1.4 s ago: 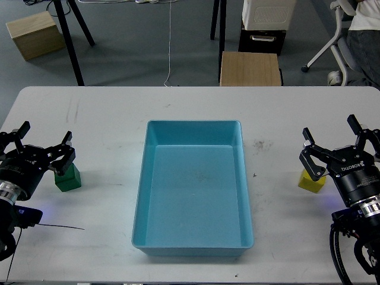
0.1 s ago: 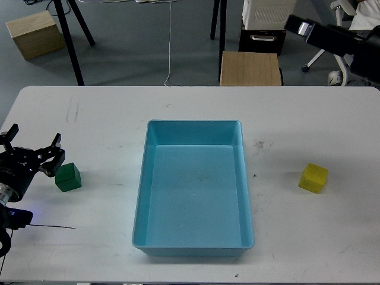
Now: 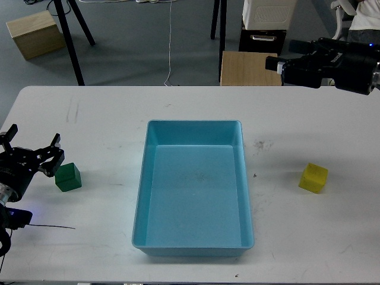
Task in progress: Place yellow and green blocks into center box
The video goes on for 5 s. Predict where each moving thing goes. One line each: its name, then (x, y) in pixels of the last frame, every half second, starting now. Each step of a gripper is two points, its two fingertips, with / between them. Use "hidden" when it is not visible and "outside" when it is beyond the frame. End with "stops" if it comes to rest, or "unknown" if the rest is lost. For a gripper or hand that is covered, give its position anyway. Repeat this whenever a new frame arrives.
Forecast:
yellow block: (313, 178) (313, 178) (313, 178) (313, 178) (309, 163) (305, 148) (286, 107) (216, 142) (198, 164) (203, 173) (205, 175)
robot's left gripper: (20, 128)/(59, 137) (20, 128)/(59, 137) (20, 128)/(59, 136) (17, 129)/(56, 138) (14, 131)/(53, 139) (13, 133)/(52, 141) (10, 134)/(49, 142) (7, 134)/(47, 142) (6, 137)/(46, 145) (7, 137)/(46, 145) outside/(3, 126)
robot's right gripper: (266, 76)/(288, 55) (305, 154)/(319, 124) (309, 180)/(323, 153) (302, 190)/(314, 164) (299, 191)/(309, 168) (304, 186)/(307, 178) (282, 110)/(282, 109) (203, 129)/(203, 128) (188, 174)/(186, 166) (194, 189)/(190, 156) (145, 110)/(155, 74)

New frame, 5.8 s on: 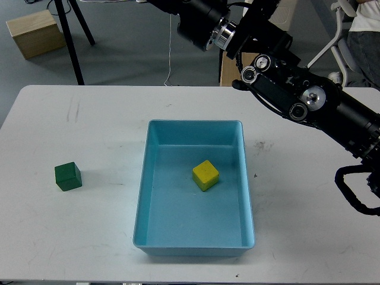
green block: (68, 177) (68, 177) (68, 177) (68, 177) (68, 177) (68, 177) (68, 177) (71, 163) (82, 105) (140, 130) (201, 162)
robot's left gripper: outside outside outside (67, 74)/(38, 53) (77, 166)/(60, 137) (74, 184)/(59, 158) (80, 183)/(68, 163) (72, 179)/(68, 171) (87, 99)/(83, 94) (191, 134)/(189, 128) (209, 165)/(207, 157)
robot's right gripper: outside outside outside (332, 45)/(317, 69) (370, 117)/(357, 140) (373, 123)/(360, 146) (372, 126)/(359, 148) (372, 126)/(359, 148) (376, 134)/(364, 157) stops

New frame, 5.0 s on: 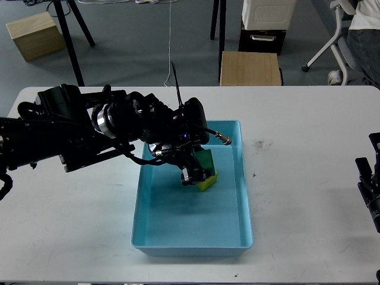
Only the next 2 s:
robot's left gripper: (209, 166)/(207, 157) (214, 178)/(207, 148) (247, 132)/(229, 102) (150, 25)/(156, 47) (48, 82)/(90, 99)
robot's right gripper: (376, 135)/(362, 158) (374, 134)/(361, 157) (366, 121)/(352, 143) (349, 53)/(316, 80) (356, 76)/(311, 91)

